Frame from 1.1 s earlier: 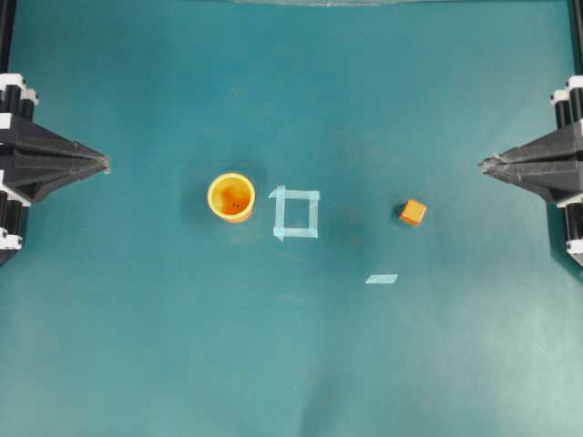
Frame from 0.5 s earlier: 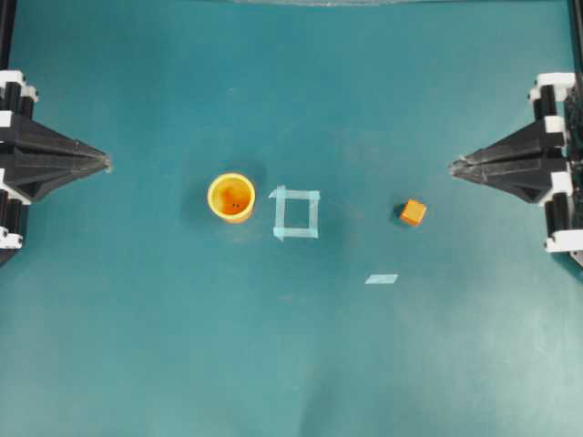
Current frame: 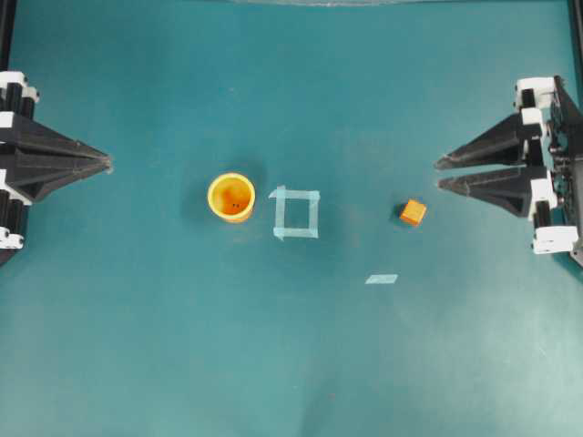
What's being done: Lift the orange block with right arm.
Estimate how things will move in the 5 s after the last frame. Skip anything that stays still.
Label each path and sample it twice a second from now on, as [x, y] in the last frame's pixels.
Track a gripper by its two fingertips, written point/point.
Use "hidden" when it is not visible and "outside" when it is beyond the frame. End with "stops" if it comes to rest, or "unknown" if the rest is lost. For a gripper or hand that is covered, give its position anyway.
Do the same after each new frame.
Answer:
orange block: [413, 212] [413, 212] hidden hidden hidden [413, 212] [412, 211] [411, 211] [416, 196] [422, 180] [427, 168]
robot's right gripper: [444, 200]/[440, 151] [430, 214]/[431, 153] [408, 217]/[423, 166] [394, 228]/[413, 177] [398, 236]/[418, 186] [401, 241]/[420, 193] [401, 241]/[419, 194] [402, 235]/[415, 198] [407, 221]/[423, 182] [411, 204]/[429, 161] [417, 194]/[437, 149]

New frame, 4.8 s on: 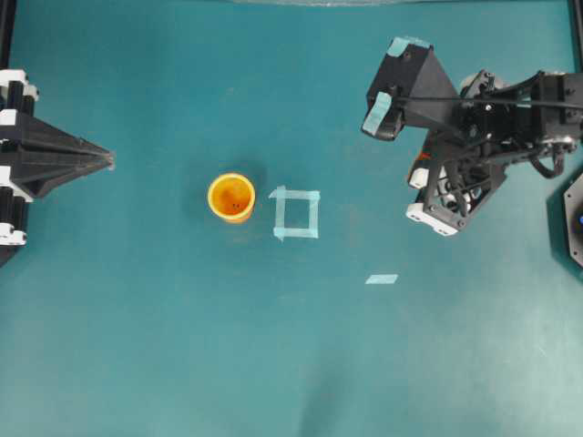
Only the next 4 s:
orange block: [424, 170] [433, 164] [438, 164] stops
robot's right gripper: [413, 195]/[433, 151] [423, 190]/[443, 144] stops

